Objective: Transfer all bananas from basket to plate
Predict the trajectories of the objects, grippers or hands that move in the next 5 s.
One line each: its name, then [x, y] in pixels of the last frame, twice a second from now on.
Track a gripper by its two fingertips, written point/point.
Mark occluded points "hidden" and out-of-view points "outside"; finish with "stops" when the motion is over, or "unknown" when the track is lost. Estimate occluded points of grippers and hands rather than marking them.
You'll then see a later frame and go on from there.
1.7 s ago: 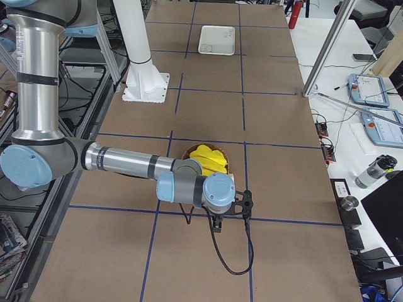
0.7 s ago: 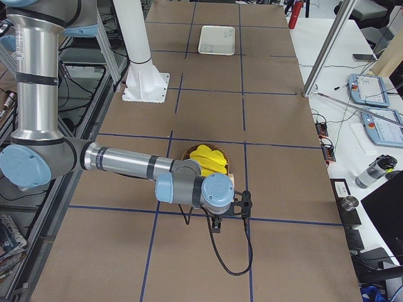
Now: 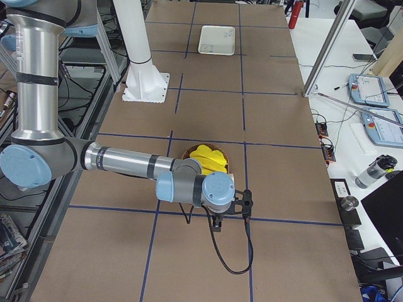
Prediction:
robot's right gripper: [219, 199]/[217, 223] [220, 195]/[219, 219] [225, 181]/[226, 204] [220, 167]/[219, 189] [212, 169]/[210, 189] [204, 169]/[202, 187] [200, 173]/[198, 191] [199, 174]/[197, 192] [197, 176]/[195, 193] [196, 179]/[194, 194] [198, 183]/[197, 191]

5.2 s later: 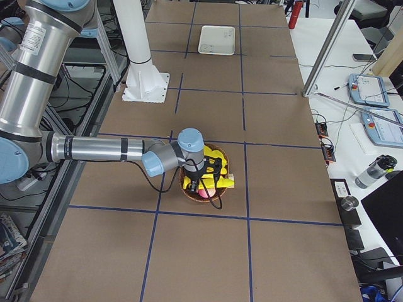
yellow banana: [212, 183] [221, 152] [230, 120] [239, 89] [234, 71] [229, 61] [226, 58] [222, 55] [221, 54] stops
robot's left gripper: outside outside outside outside outside [238, 13]/[239, 14] [239, 31]/[242, 31] [233, 44]/[236, 40] [226, 51]/[230, 45] [222, 54]/[225, 48] [222, 55]/[223, 51]
robot's right gripper: [197, 182]/[196, 190] [194, 168]/[192, 176] [215, 133]/[216, 141] [227, 87]/[229, 93] [225, 71]/[225, 77] [215, 62]/[214, 68] [210, 58]/[210, 64] [209, 56]/[209, 62] stops

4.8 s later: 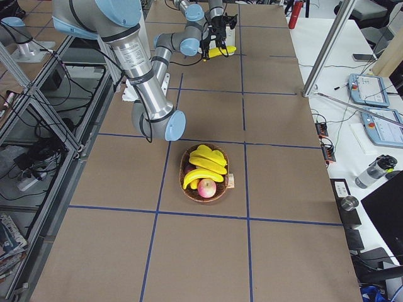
yellow banana: [220, 52] [220, 52] [220, 53] [221, 54] [221, 50] [222, 40] [222, 31] [221, 28] [219, 29] stops
robot's left gripper: [221, 55]/[224, 50] [222, 54]/[223, 52] [222, 55]/[223, 52] [225, 57]/[226, 55] [231, 54]/[232, 54] [229, 37]/[230, 38] [225, 30]/[226, 31] [222, 29]/[224, 31] [220, 28]/[221, 30] [221, 23]/[224, 27] [224, 17]/[228, 22]
robot's right gripper: [208, 53]/[208, 59] [208, 53]/[208, 59] [207, 49]/[206, 60] [204, 44]/[204, 58] [207, 46]/[206, 61] [211, 50]/[209, 64] [211, 53]/[209, 67] [211, 53]/[209, 68] [211, 54]/[209, 68] [212, 61]/[209, 76] [214, 84]/[213, 99]

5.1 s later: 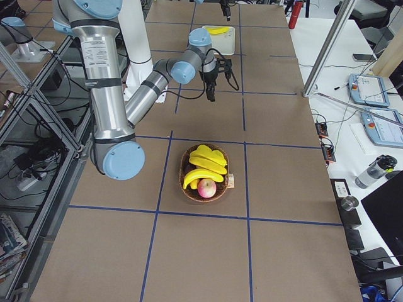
robot's right gripper: [213, 91]/[213, 105] [211, 114]/[210, 128] [205, 127]/[200, 138] [202, 132]/[198, 142] [201, 140]/[198, 149] [202, 146]/[198, 154] [202, 149]/[199, 156] stops

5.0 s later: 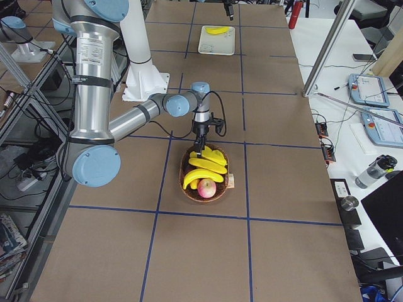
yellow banana: [208, 156] [208, 156] [211, 142] [214, 126] [217, 103] [219, 74] [216, 62] [212, 55] [209, 50] stops
robot's left gripper: [228, 17]/[231, 21] [228, 17]/[231, 21] [228, 17]/[231, 21] [229, 18]/[232, 22] [232, 26]/[234, 29] [232, 34]/[234, 35] [223, 42]/[228, 38] [217, 48]/[222, 42] [214, 50]/[218, 45] [211, 53]/[214, 48] [211, 53]/[213, 51]
robot's right gripper: [202, 152]/[199, 158] [201, 153]/[200, 157] [201, 147]/[199, 151] [207, 121]/[206, 124] [212, 85]/[211, 90] [211, 67]/[211, 73] [208, 58]/[208, 64] [205, 52]/[206, 58] [203, 49]/[204, 55] stops

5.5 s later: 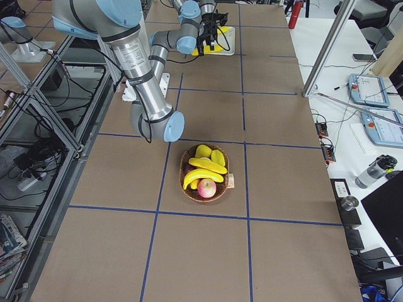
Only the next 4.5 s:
yellow banana: [208, 50] [214, 52] [219, 52] [219, 46] [220, 39] [220, 36] stops
robot's left gripper: [211, 53]/[213, 51] [216, 54]/[218, 53] [222, 56]/[223, 56] [221, 46]/[223, 48] [223, 38]/[224, 41] [223, 36]/[224, 39] [223, 35]/[224, 38] [222, 32]/[225, 38] [223, 28]/[227, 35] [224, 28]/[228, 35]
robot's right gripper: [201, 44]/[202, 56] [199, 41]/[201, 55] [200, 47]/[201, 61] [203, 60]/[203, 74] [204, 64]/[204, 78] [204, 65]/[204, 78] [204, 64]/[204, 78] [204, 64]/[204, 78] [205, 71]/[205, 85] [203, 86]/[201, 100]

